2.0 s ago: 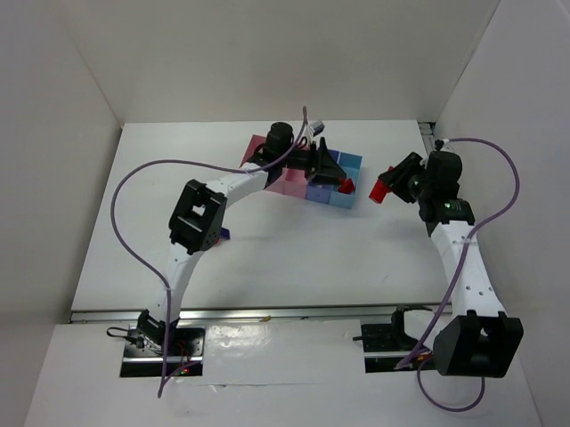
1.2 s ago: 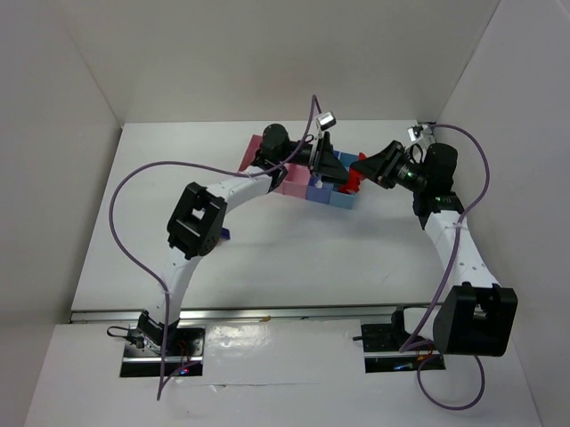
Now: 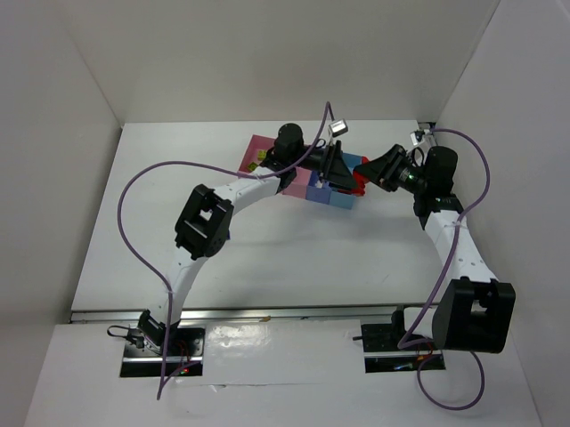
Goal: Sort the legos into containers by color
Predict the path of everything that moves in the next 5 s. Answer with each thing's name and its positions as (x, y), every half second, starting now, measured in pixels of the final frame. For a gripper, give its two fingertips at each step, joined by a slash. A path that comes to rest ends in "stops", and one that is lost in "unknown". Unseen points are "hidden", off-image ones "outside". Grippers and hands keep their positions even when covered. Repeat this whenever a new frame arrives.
red lego brick: (362, 169) (361, 169) (359, 167) (358, 173) (363, 162) (358, 161) (349, 167) stops
red lego brick: (357, 184) (355, 184) (354, 182) (344, 189) (331, 187) (324, 172) (318, 170) (332, 158) (344, 166) (349, 180) (349, 179)
robot's left gripper: (358, 192)/(358, 188) (356, 194)/(359, 190) (355, 192)/(356, 187) (349, 197)/(349, 193) (329, 200)/(332, 196) (324, 181)/(329, 179) (316, 180)/(322, 178) (333, 159)/(338, 157) (343, 175)/(350, 173) (340, 175)/(357, 170) (258, 163)/(285, 160)
robot's right gripper: (355, 167)/(360, 171) (354, 167)/(359, 171) (353, 166)/(357, 170) (350, 171)/(354, 175) (354, 161)/(360, 165) (352, 153)/(360, 157) (340, 155)/(358, 163) (371, 147)/(393, 158) (390, 165)/(412, 178) (390, 168)/(412, 181) (382, 172)/(404, 184)

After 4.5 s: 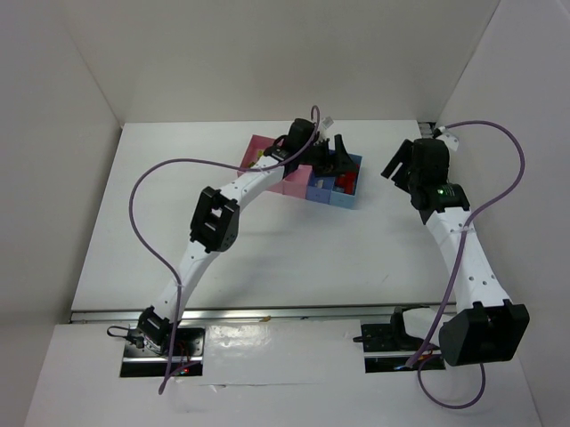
rounded red lego piece: hidden (210, 233) (210, 233) (210, 233) (210, 233) (210, 233) (210, 233) (209, 232) (220, 220) (241, 206) (247, 204)
dark blue lego brick: hidden (221, 232) (221, 232) (221, 232) (221, 232) (221, 232) (221, 232) (219, 230) (230, 219) (252, 205) (259, 204)
robot's left gripper: (340, 175)/(357, 170) (258, 163)/(285, 160) (179, 218)/(203, 205) (176, 232)/(197, 215) (175, 233)/(196, 216) (173, 232)/(193, 215) (172, 232)/(192, 215) (172, 231)/(192, 215) (184, 220)/(201, 205) (218, 201)/(224, 190) (236, 207)/(235, 202)
robot's right gripper: (390, 168)/(412, 181) (382, 172)/(404, 184) (285, 202)/(306, 195) (242, 238)/(255, 217) (233, 241)/(241, 216) (225, 240)/(229, 216) (221, 243)/(225, 222) (220, 238)/(222, 229) (231, 228)/(233, 218) (253, 213)/(256, 202) (258, 214)/(261, 204)

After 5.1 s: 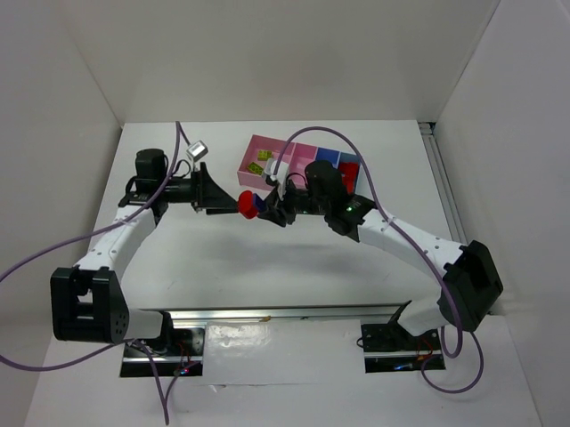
rounded red lego piece: (248, 204) (248, 204) (250, 205) (254, 207) (250, 207) (247, 202) (247, 199) (250, 196) (249, 190) (244, 179) (244, 173)
dark blue lego brick: (259, 204) (259, 204) (261, 204) (265, 206) (261, 205) (258, 201) (259, 198) (262, 197) (266, 193) (282, 179) (298, 154)
robot's left gripper: (238, 209)/(238, 203) (242, 214)/(242, 207) (249, 215)/(247, 206) (256, 214)/(255, 203) (258, 211)/(255, 192) (256, 201)/(253, 186) (256, 200)/(253, 184) (256, 196)/(253, 185) (255, 192)/(254, 184) (248, 183)/(246, 175) (242, 154)/(245, 151)
robot's right gripper: (258, 214)/(261, 204) (258, 214)/(261, 204) (259, 215)/(263, 205) (265, 218)/(269, 207) (260, 214)/(264, 204) (254, 212)/(258, 202) (255, 208)/(260, 199) (259, 205)/(264, 196) (260, 202)/(266, 193) (278, 195)/(286, 188) (291, 160)/(300, 157)

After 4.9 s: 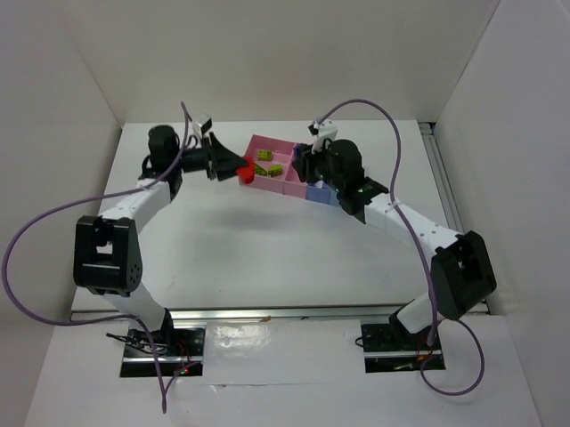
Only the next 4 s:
rounded red lego piece: (246, 170) (240, 181) (240, 186) (273, 177) (319, 173) (343, 174) (344, 179) stops
dark blue lego brick: (298, 154) hidden hidden (298, 179) stops
robot's left gripper: (248, 169)/(248, 164) (239, 180)/(243, 176) (240, 185)/(244, 181) (254, 181)/(260, 178) (322, 162)/(329, 161) (341, 175)/(347, 174) (341, 170)/(354, 167) (340, 163)/(357, 161) (245, 140)/(263, 136)
robot's right gripper: (293, 163)/(303, 160) (287, 161)/(296, 161) (292, 163)/(305, 164) (299, 157)/(322, 160) (385, 151)/(412, 166) (401, 171)/(428, 190) (403, 174)/(431, 193) (403, 177)/(429, 198) (404, 184)/(431, 204)

